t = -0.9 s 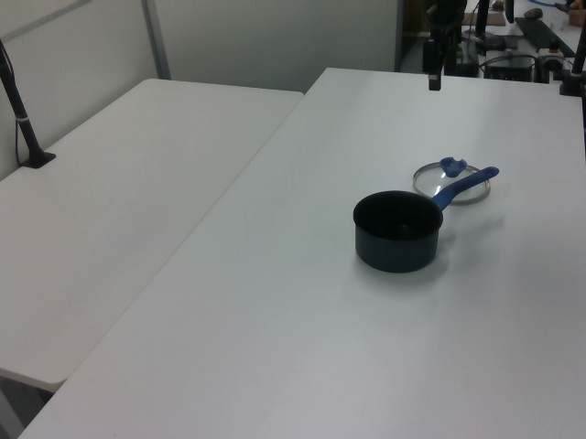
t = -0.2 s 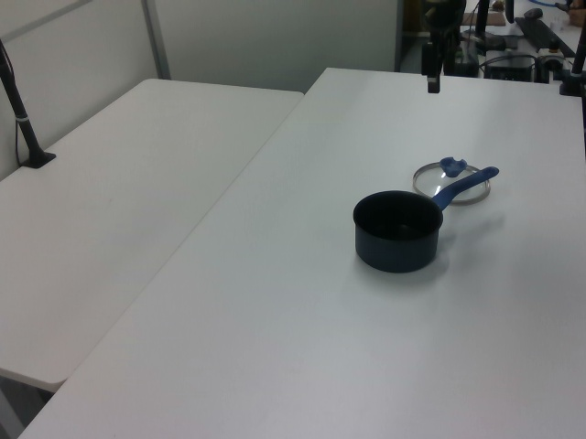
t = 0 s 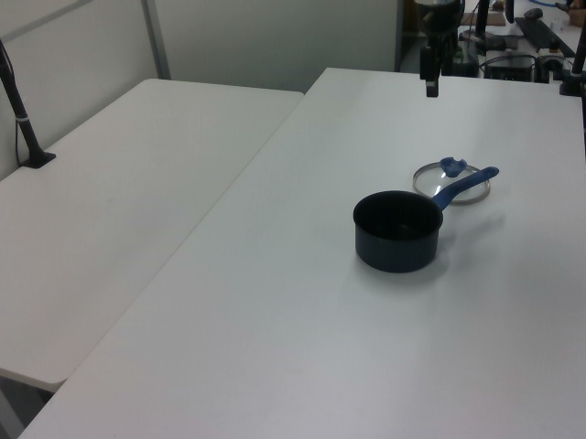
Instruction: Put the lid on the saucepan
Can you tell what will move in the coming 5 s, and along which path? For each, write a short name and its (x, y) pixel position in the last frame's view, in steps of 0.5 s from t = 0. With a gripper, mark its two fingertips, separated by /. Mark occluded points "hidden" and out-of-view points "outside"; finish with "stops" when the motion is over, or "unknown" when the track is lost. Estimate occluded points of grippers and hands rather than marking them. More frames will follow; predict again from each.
glass lid with blue knob: (451, 181) (451, 181) (451, 181) (451, 181) (451, 181) (451, 181) (452, 181) (455, 179) (454, 156) (440, 130) (414, 142)
gripper: (446, 78)/(433, 98) (451, 85)/(437, 104) (458, 103)/(445, 121) (460, 125)/(450, 144) (456, 149)/(447, 169) (453, 159)/(445, 178) (453, 166)/(448, 179) (456, 165)/(451, 178) (457, 140)/(451, 152) (443, 113)/(436, 125) (418, 124)/(410, 136)

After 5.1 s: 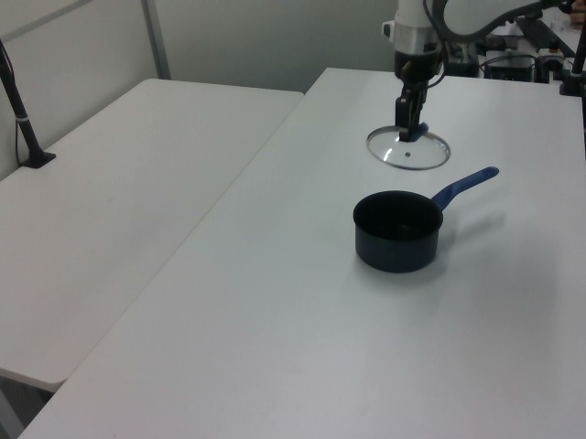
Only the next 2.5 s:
glass lid with blue knob: (408, 146) (398, 179) (397, 192) (397, 208) stops
gripper: (413, 129)/(405, 142) (400, 162)/(393, 177) (399, 174)/(393, 190) (398, 189)/(394, 205) (398, 194)/(394, 210) (400, 180)/(390, 205)

